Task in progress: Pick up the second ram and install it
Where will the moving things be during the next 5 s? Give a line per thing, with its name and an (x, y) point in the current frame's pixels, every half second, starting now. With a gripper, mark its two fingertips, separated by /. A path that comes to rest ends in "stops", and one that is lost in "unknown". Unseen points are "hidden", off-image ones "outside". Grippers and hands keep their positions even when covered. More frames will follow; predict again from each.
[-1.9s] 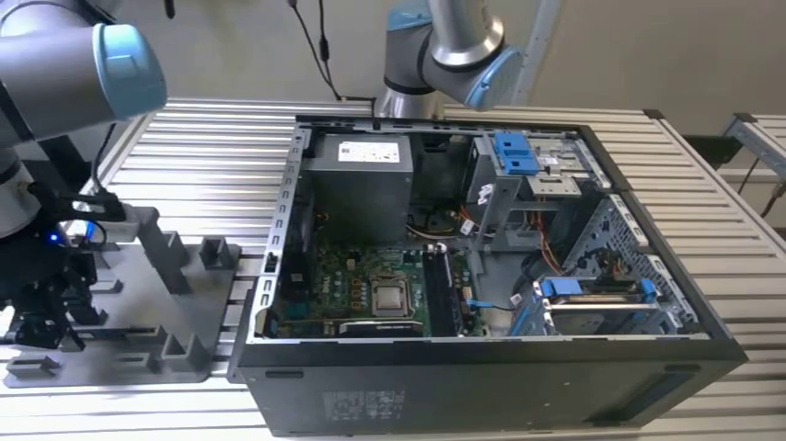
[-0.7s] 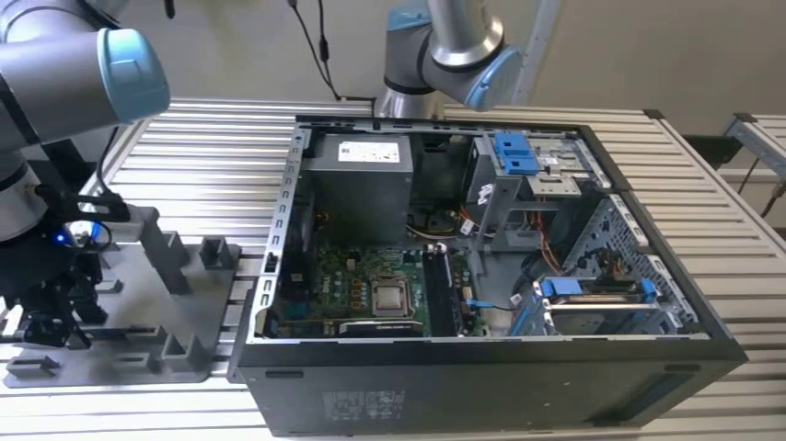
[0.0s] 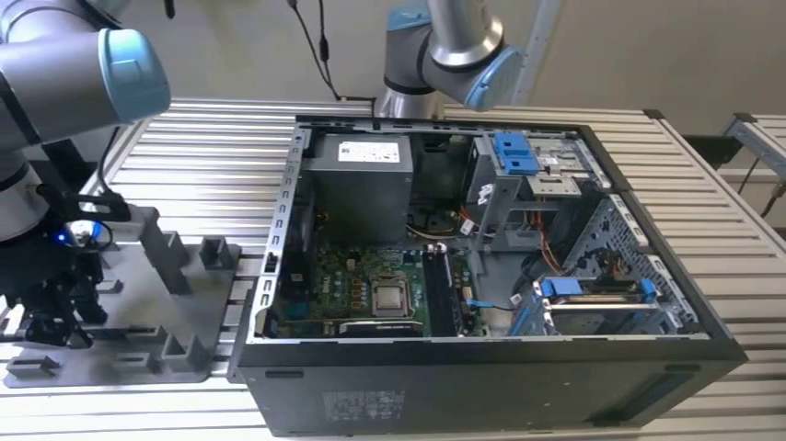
gripper: (94, 322)/(81, 347) (98, 323)/(85, 348) (99, 322)/(86, 347) (98, 322)/(85, 347) (94, 321)/(80, 346) (91, 323)/(78, 349) (91, 324)/(78, 349) (88, 330)/(82, 343) stops

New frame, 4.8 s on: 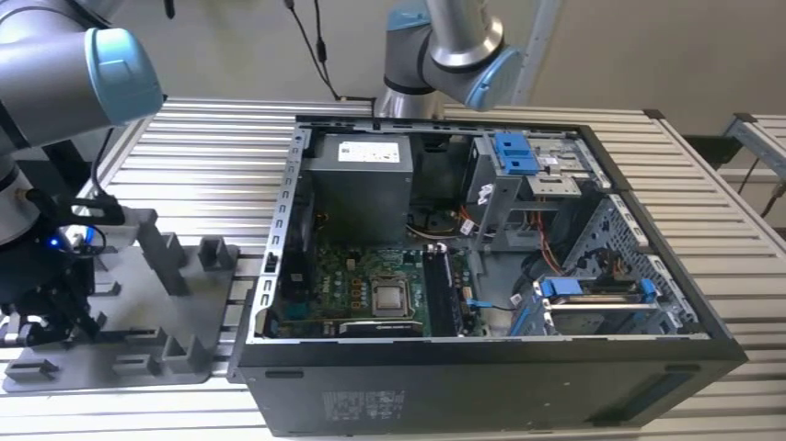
RAM stick: (95, 337) (95, 336) (95, 336) (90, 331) (84, 325) (78, 319) (74, 315) (71, 312) (67, 308) (64, 305) (59, 302)
gripper: (85, 335)/(84, 338) (85, 335)/(84, 338) (85, 336)/(84, 338) (79, 330)/(78, 332) (72, 322)/(70, 325) (67, 317)/(65, 319) (61, 312)/(60, 314) (58, 309)/(57, 311) (55, 306)/(54, 308) (52, 303)/(51, 305) (48, 299)/(47, 301)

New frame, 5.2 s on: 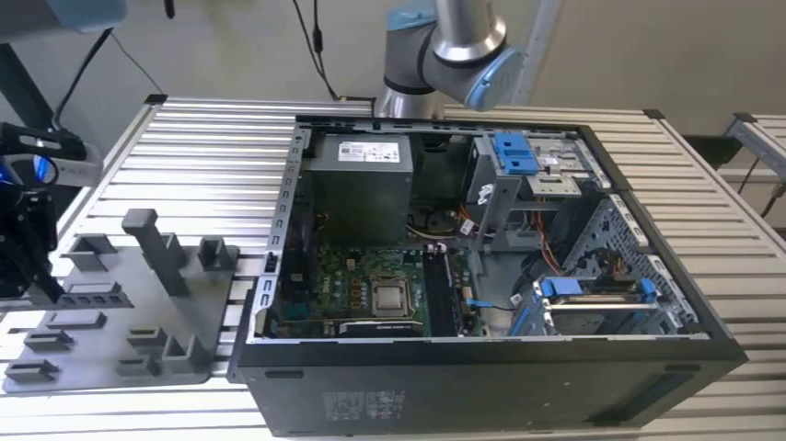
RAM stick: (58, 300) (53, 296) (49, 292) (45, 288) (41, 285) (36, 280) (32, 275) (27, 270) (22, 265) (17, 259) (12, 255)
gripper: (47, 298)/(45, 300) (43, 293)/(41, 296) (38, 289)/(36, 291) (34, 285)/(33, 287) (29, 280)/(27, 282) (26, 276)/(24, 279) (21, 272)/(19, 274) (15, 266)/(13, 268) (10, 260)/(8, 263) (4, 254)/(2, 257) outside

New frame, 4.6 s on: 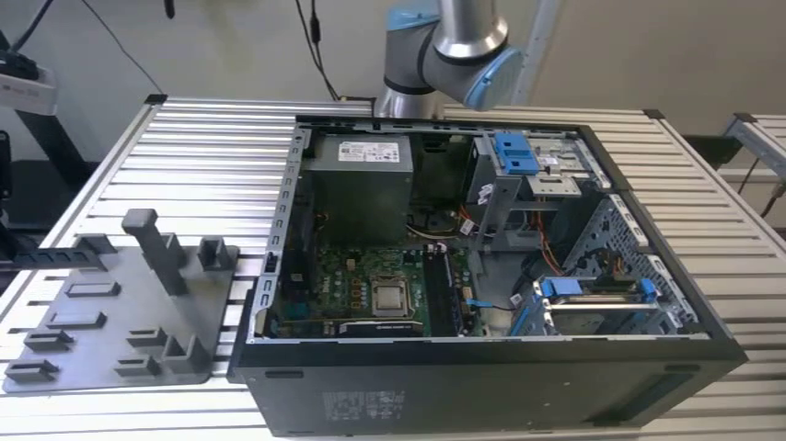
RAM stick: (16, 258) (11, 254) (6, 249) (2, 244) (0, 239) (0, 233) (0, 229) (0, 225) (0, 222) (0, 218) (0, 215)
gripper: (3, 253)/(1, 256) outside outside outside outside outside outside outside outside outside outside

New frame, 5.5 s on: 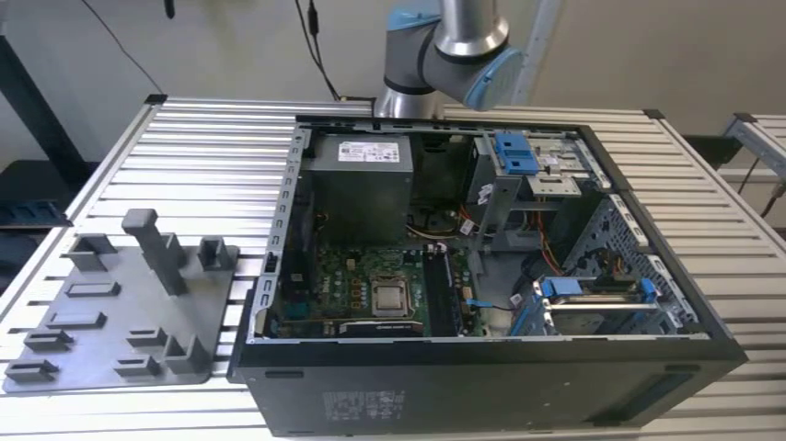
RAM stick: (0, 213) (0, 213) (5, 213) (17, 213) (33, 213) (50, 213) (68, 213) (85, 213) (101, 213) (115, 213) (130, 213)
gripper: outside outside outside (6, 205)/(3, 208) (20, 205)/(18, 208) (39, 205)/(37, 208) (58, 205)/(56, 208) (75, 205)/(73, 208) (91, 205)/(90, 208) (105, 205)/(103, 208) (120, 205)/(119, 208)

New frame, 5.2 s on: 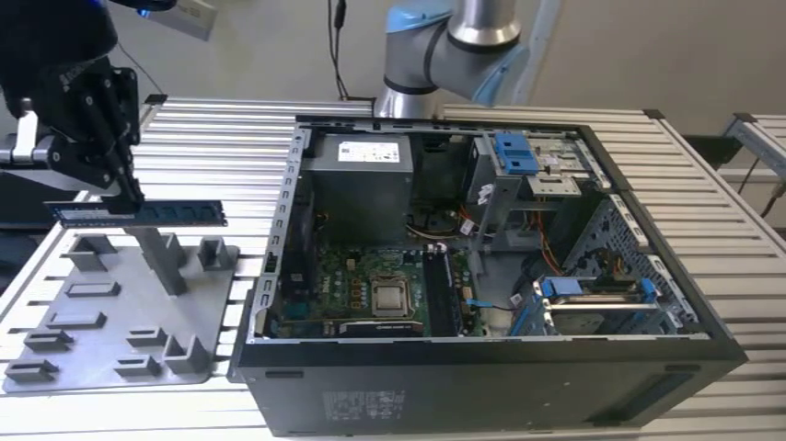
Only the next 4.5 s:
RAM stick: (136, 213) (151, 213) (165, 213) (180, 213) (195, 213) (211, 213) (227, 214) (244, 214) (259, 214) (274, 214)
gripper: (127, 205)/(125, 208) (142, 205)/(140, 208) (156, 205)/(155, 208) (170, 205)/(169, 208) (186, 205)/(185, 208) (202, 205)/(201, 208) (220, 205)/(219, 208) (237, 205)/(237, 208) (254, 205)/(253, 208) (267, 205)/(266, 208)

